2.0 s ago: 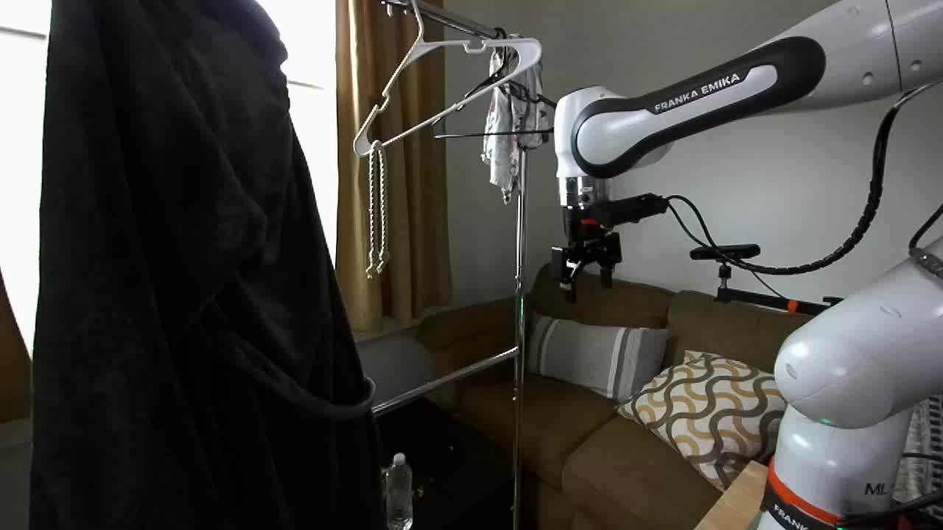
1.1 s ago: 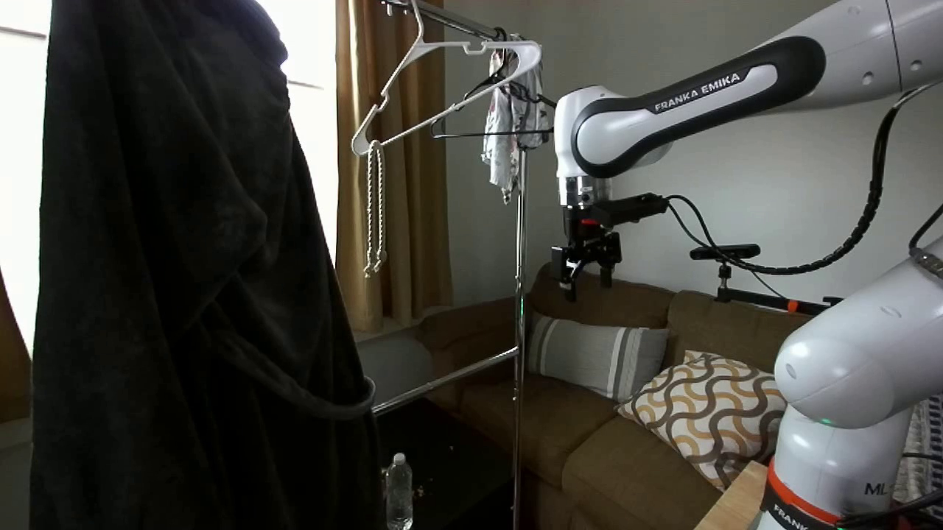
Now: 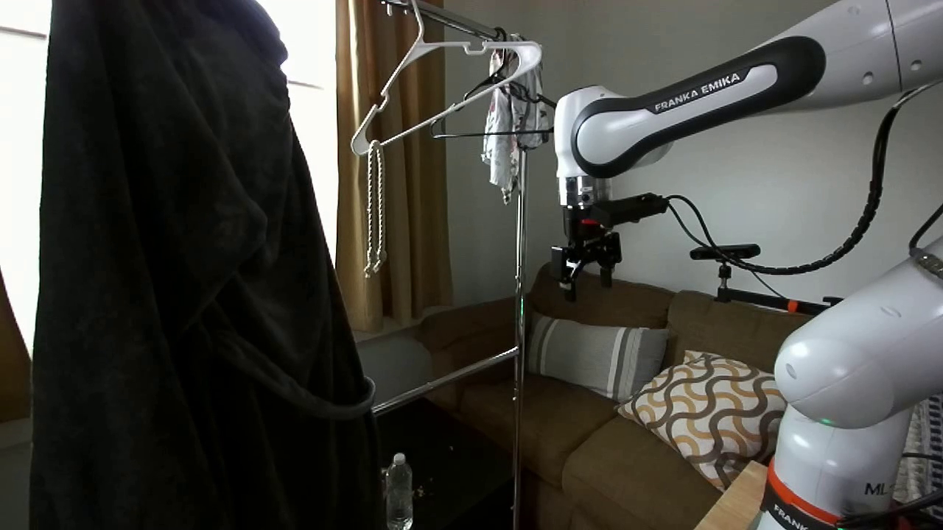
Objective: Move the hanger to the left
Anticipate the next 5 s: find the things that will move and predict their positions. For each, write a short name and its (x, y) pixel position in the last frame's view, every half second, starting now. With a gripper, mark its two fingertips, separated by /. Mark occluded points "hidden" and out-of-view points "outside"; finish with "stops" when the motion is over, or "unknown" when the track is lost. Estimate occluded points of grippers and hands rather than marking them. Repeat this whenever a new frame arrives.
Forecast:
gripper: (605, 288)/(573, 301) (605, 287)/(573, 301) (568, 264)/(526, 264) (552, 200)/(511, 186) (565, 167)/(528, 153) (558, 155)/(525, 138) (581, 112)/(558, 91) (580, 114)/(561, 103) (574, 105)/(559, 102) (558, 125)/(553, 124) (554, 113)/(553, 113)

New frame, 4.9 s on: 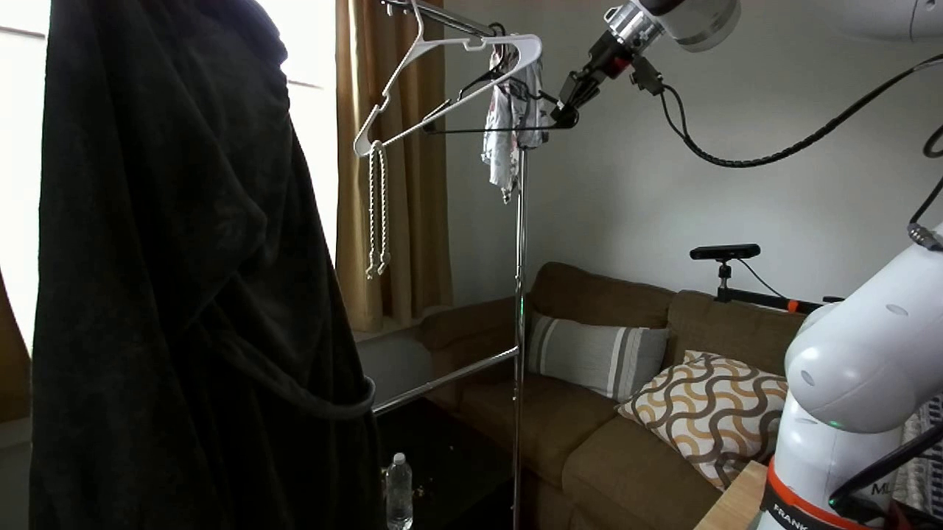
black plastic hanger: (501, 94) (500, 78) (535, 110) (564, 176) (532, 174) (460, 73) (439, 46) (431, 48) (407, 49) (366, 38) (355, 49)
gripper: (555, 120)/(554, 120) (558, 87)/(557, 87) (612, 110)/(611, 109) (665, 157)/(665, 155) (641, 150)/(642, 147) (565, 71)/(566, 68) (532, 40)/(531, 38) (520, 36)/(519, 35) (476, 50)/(474, 49) (436, 22)/(433, 21) (412, 51)/(409, 50)

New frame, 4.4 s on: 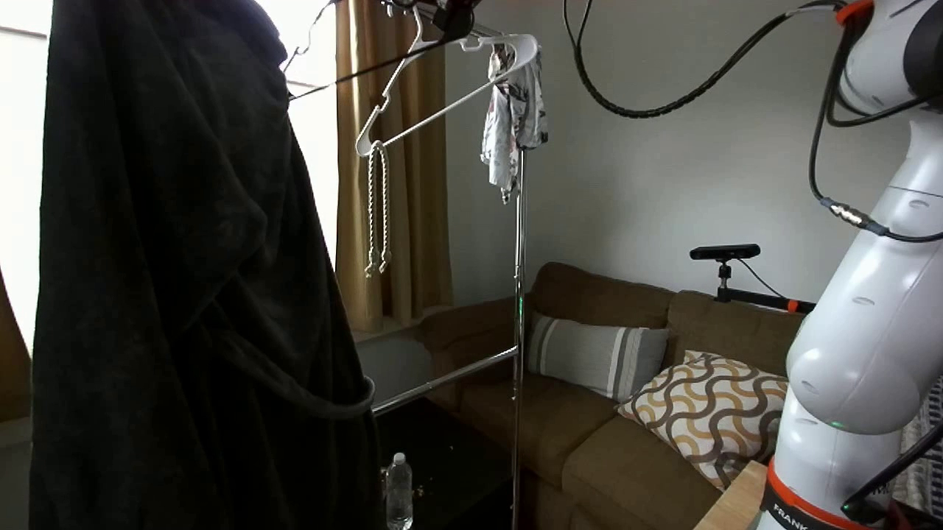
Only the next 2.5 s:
black plastic hanger: (368, 35) (357, 47) (346, 58) (336, 69) stops
gripper: (441, 30)/(439, 29) (412, 40)/(410, 39) (418, 72)/(411, 71) (452, 5)/outside (551, 10)/outside (553, 104)/(523, 81)

